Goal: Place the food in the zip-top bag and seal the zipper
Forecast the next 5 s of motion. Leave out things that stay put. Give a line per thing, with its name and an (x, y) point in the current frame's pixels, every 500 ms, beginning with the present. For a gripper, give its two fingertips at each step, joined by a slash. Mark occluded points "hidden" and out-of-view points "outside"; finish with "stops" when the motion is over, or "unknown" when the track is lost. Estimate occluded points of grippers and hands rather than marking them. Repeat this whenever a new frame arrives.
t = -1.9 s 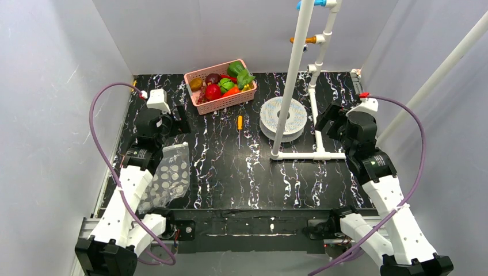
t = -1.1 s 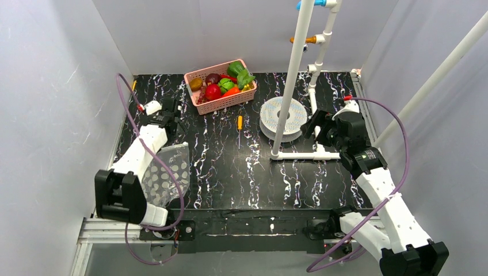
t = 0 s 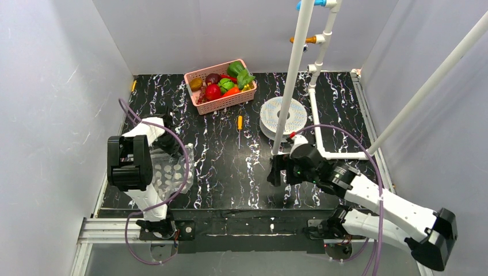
clear dotted zip-top bag: (168, 172) (199, 159) (199, 157) (198, 154) (195, 149) (194, 150) (196, 152) (199, 153) stops
robot's left gripper: (181, 157)/(183, 155) (212, 148)/(218, 147) (200, 133)/(219, 129) (204, 134)/(219, 131) (211, 133)/(211, 133) (214, 122)/(214, 122) (204, 142)/(207, 143) (213, 142)/(213, 142) stops
robot's right gripper: (268, 178)/(288, 174) (255, 170)/(275, 163) (254, 167)/(274, 159) (253, 166)/(273, 158) (248, 162)/(269, 155) (233, 155)/(254, 149) (215, 159)/(229, 154) (207, 156)/(213, 153) (210, 159)/(217, 155) (212, 156)/(218, 153) (208, 156)/(212, 154)

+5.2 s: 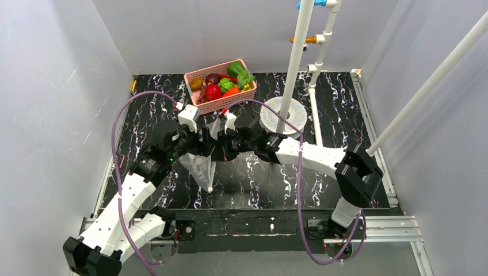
robot's left gripper: (203, 135)/(217, 141) (193, 153)/(208, 156) (190, 150)/(210, 152) (195, 148)/(209, 151) (183, 154)/(197, 157) (182, 150)/(202, 154) (180, 152)/(196, 155) (175, 154)/(195, 158) (190, 149)/(207, 153) (186, 152)/(199, 155) (187, 148)/(201, 150)

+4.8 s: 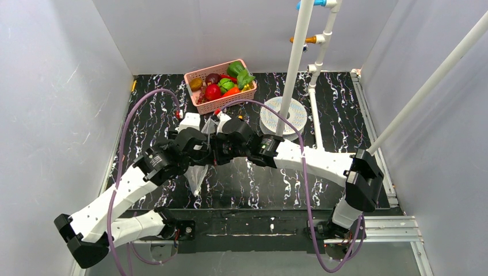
clear dotted zip-top bag: (198, 158) (197, 156) (193, 154) (191, 152) (189, 155) (189, 155) (173, 151) (162, 144) (167, 142) (169, 141) (163, 142)
robot's left gripper: (185, 150)/(201, 153) (191, 149)/(194, 149) (187, 151)/(187, 151) (169, 148)/(169, 148) (173, 145)/(177, 145) (175, 142)/(175, 142) (158, 139)/(158, 139) (154, 126)/(154, 126) (168, 132)/(168, 132) (141, 124)/(141, 124) (147, 127)/(147, 127)
robot's right gripper: (202, 162)/(202, 162) (202, 160)/(202, 160) (198, 160)/(198, 160) (197, 152)/(197, 152) (194, 157)/(194, 157) (194, 154)/(194, 154) (193, 141)/(206, 134) (199, 102)/(217, 96) (209, 129)/(225, 122) (210, 102)/(227, 96) (210, 90)/(224, 84)

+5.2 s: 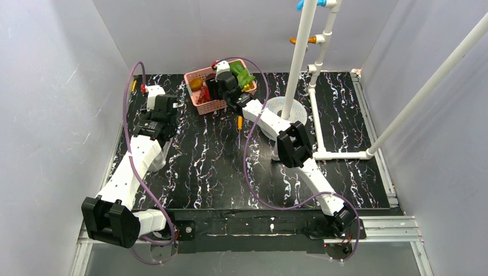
clear dotted zip-top bag: (160, 143) (161, 143) (161, 143) (161, 143) (161, 143) (161, 143) (161, 144) (166, 152) (170, 151) stops
pink basket of toy produce: (220, 87) (220, 88) (221, 90) (223, 97) (221, 105) (220, 118) (220, 130) stops
round red fruit: hidden (213, 94) (214, 103) (214, 113) (211, 117) hidden hidden (221, 143) (220, 143) (218, 143) (217, 139)
robot's left gripper: (150, 126)/(150, 126) (153, 125)/(153, 125) (153, 125)/(153, 125) (154, 125)/(154, 125) (154, 125)/(154, 125) (154, 126)/(154, 126) (159, 131)/(159, 131) (169, 141)/(169, 141) (174, 140)/(174, 140) stops
robot's right gripper: (210, 89)/(224, 85) (202, 96)/(216, 96) (201, 111)/(216, 109) (202, 124)/(218, 117) (196, 130)/(211, 121) (202, 155)/(212, 141) (209, 166)/(220, 153) (211, 150)/(228, 138) (209, 141)/(228, 131) (211, 147)/(228, 138) (214, 145)/(227, 138)

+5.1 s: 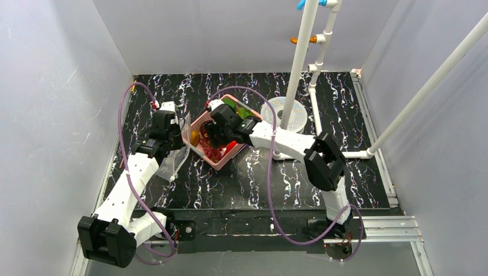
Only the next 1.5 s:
round red fruit: (217, 138) (197, 133) (191, 136) (199, 140)
robot's left gripper: (178, 140)/(178, 140) (187, 141)/(187, 141) stops
robot's right gripper: (212, 143)/(226, 135) (193, 139)/(203, 130) (187, 142)/(195, 135) (189, 142)/(197, 136)

